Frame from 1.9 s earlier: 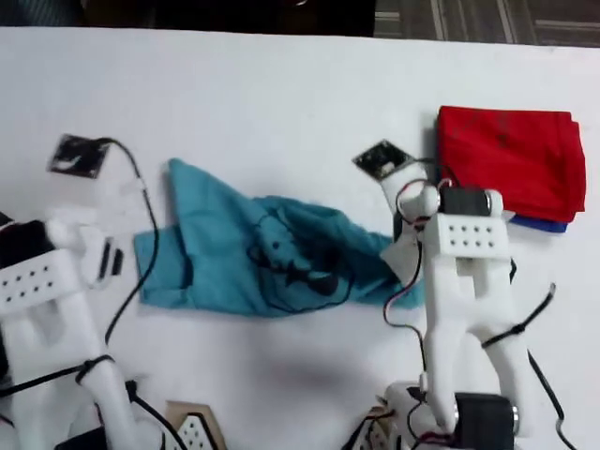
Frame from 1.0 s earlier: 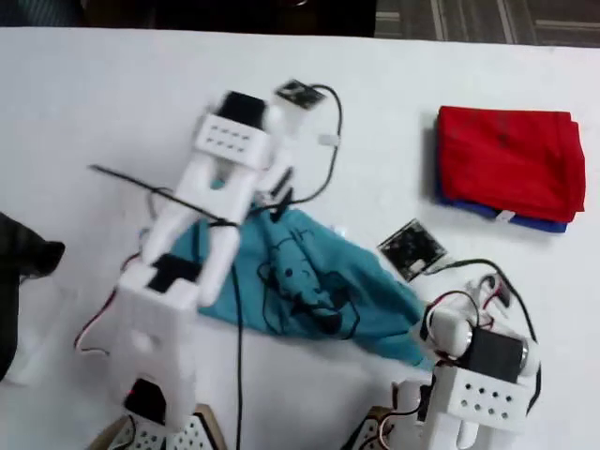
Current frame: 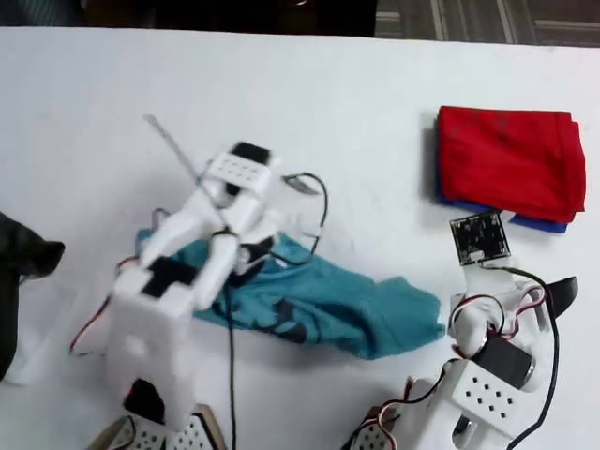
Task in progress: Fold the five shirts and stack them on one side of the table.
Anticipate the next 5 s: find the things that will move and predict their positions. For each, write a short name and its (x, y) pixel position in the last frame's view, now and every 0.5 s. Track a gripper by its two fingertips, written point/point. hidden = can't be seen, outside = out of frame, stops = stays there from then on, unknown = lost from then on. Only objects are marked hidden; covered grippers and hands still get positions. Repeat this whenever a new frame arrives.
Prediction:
teal printed shirt: (282, 292) (250, 299) (225, 305) (226, 306) (226, 307) (226, 307) (226, 307) (226, 306) (228, 305) stops
left gripper: (232, 284)/(222, 273) (182, 301)/(157, 275) (148, 306)/(110, 272) (181, 265)/(139, 248) (176, 267)/(147, 256) (162, 265)/(143, 254) (173, 274)/(145, 260) (193, 293)/(152, 275) (188, 290)/(157, 275) (184, 287)/(162, 275) (185, 280)/(167, 270)
right gripper: (454, 328)/(576, 280) (446, 316)/(545, 286) (440, 305)/(520, 289) stops

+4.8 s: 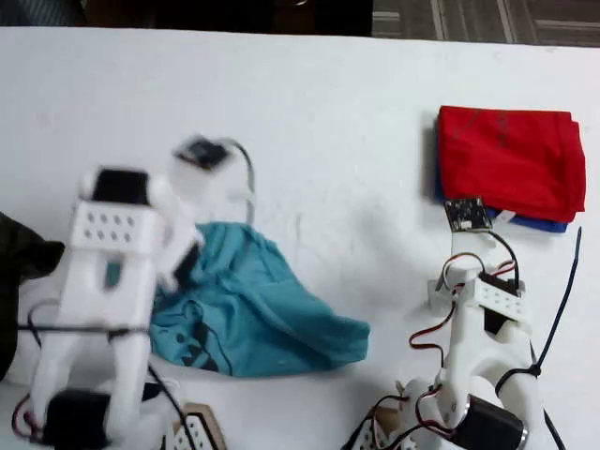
teal printed shirt: (230, 303) (230, 303) (230, 303) (230, 303) (227, 302) (224, 302) (224, 302) (224, 302) (220, 301) (211, 300) (207, 301)
left gripper: (181, 285)/(165, 275) (191, 272)/(169, 264) (201, 260)/(173, 254) (201, 273)/(172, 263) (172, 295)/(153, 280) (158, 281)/(137, 270) (182, 262)/(145, 248) (175, 261)/(146, 249) (140, 259)/(129, 253) (99, 251)/(89, 247) (82, 256)/(72, 251)
right gripper: (439, 301)/(520, 287) (439, 301)/(520, 287) (439, 301)/(520, 287) (438, 301)/(520, 286) (437, 300)/(518, 286) (437, 300)/(518, 286) (437, 300)/(518, 286) (437, 300)/(518, 286) (419, 287)/(494, 266) (363, 277)/(423, 239) (313, 299)/(360, 248)

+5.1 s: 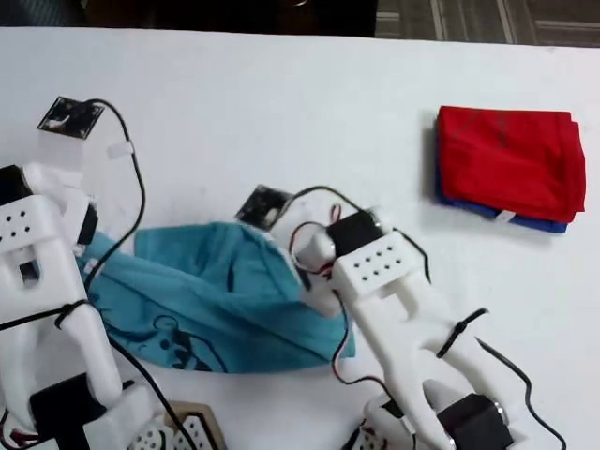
teal printed shirt: (207, 301) (198, 302) (194, 302) (205, 275) (230, 199) (253, 220) (264, 252) (266, 268) (267, 278) (264, 276) (262, 254)
left gripper: (82, 256)/(72, 251) (67, 260)/(58, 256) (65, 263)/(55, 258) (96, 243)/(85, 238) (120, 195)/(107, 190) (141, 228)/(129, 221) (155, 274)/(138, 262) (159, 313)/(131, 290) (175, 332)/(140, 304) (194, 323)/(159, 295) (197, 268)/(163, 243)
right gripper: (308, 302)/(354, 250) (293, 333)/(330, 281) (283, 338)/(303, 309) (311, 261)/(321, 249) (365, 139)/(378, 129) (379, 183)/(391, 174) (384, 240)/(394, 232) (390, 272)/(399, 265) (393, 292)/(402, 286) (391, 296)/(400, 289) (389, 299)/(398, 292)

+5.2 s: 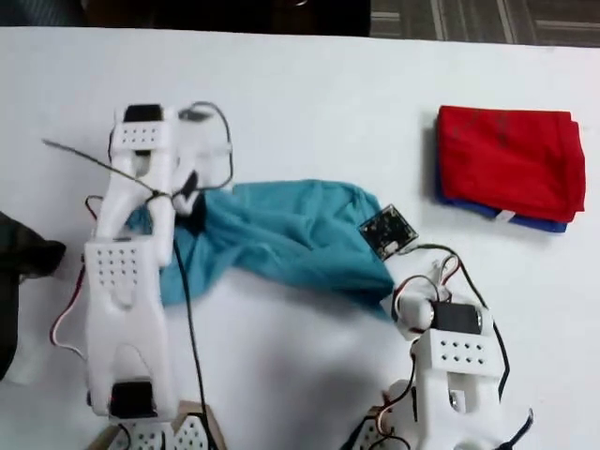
left gripper: (197, 234)/(162, 211) (189, 217)/(155, 195) (199, 277)/(164, 251) (175, 301)/(139, 274) (173, 305)/(138, 279) (179, 305)/(144, 283) (176, 306)/(139, 285) (162, 303)/(141, 289) (152, 299)/(141, 290) (149, 297)/(138, 289) (146, 296)/(135, 288)
right gripper: (388, 300)/(397, 293) (388, 300)/(397, 293) (388, 300)/(397, 293) (388, 300)/(397, 293) (388, 300)/(397, 293) (388, 300)/(397, 293) (388, 300)/(397, 293) (388, 300)/(397, 293) (383, 292)/(401, 281) (376, 279)/(408, 260) (368, 266)/(415, 239)

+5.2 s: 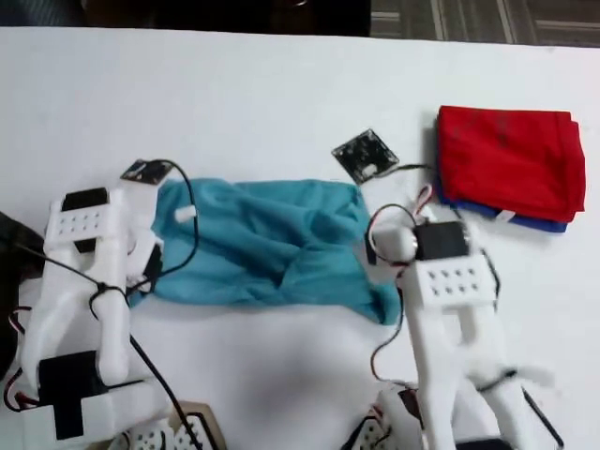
teal printed shirt: (262, 245) (264, 250) (264, 250) (264, 250) (265, 252) (266, 252) (272, 243) (283, 217) (288, 192) (299, 194) (315, 209)
left gripper: (144, 295)/(134, 288) (144, 295)/(134, 288) (144, 295)/(134, 288) (144, 295)/(134, 288) (144, 295)/(134, 288) (144, 295)/(134, 288) (137, 272)/(127, 265) (136, 232)/(125, 225) (128, 193)/(115, 188) (109, 176)/(92, 175) (84, 180)/(63, 179)
right gripper: (365, 261)/(417, 231) (347, 301)/(395, 268) (364, 290)/(412, 258) (369, 288)/(414, 262) (371, 289)/(401, 270) (373, 272)/(387, 262) (379, 242)/(390, 236) (400, 189)/(412, 183) (441, 127)/(457, 121) (497, 98)/(521, 102) (565, 119)/(579, 130)

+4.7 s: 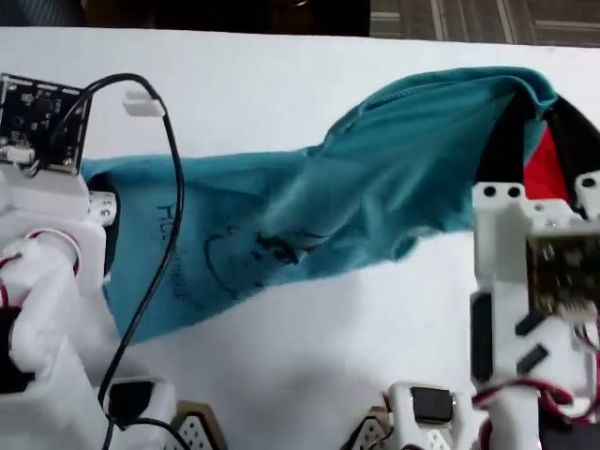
teal printed shirt: (306, 202) (321, 215) (314, 243) (307, 272) (298, 273) (286, 257) (275, 240) (270, 238) (269, 247) (265, 253) (265, 253)
left gripper: (101, 175)/(82, 175) (73, 183)/(50, 182) (63, 193)/(33, 189) (54, 204)/(16, 196) (71, 199)/(37, 191) (107, 184)/(83, 177) (143, 169)/(129, 163) (161, 188)/(148, 183) (166, 230)/(149, 226) (163, 265)/(140, 262) (164, 276)/(132, 270)
right gripper: (521, 94)/(549, 105) (593, 136)/(598, 146) (591, 187)/(598, 195) (590, 237)/(598, 244) (547, 233)/(557, 237) (476, 192)/(487, 192) (406, 151)/(416, 148) (379, 158)/(390, 153) (382, 196)/(392, 191) (383, 226)/(394, 221) (383, 228)/(396, 222)

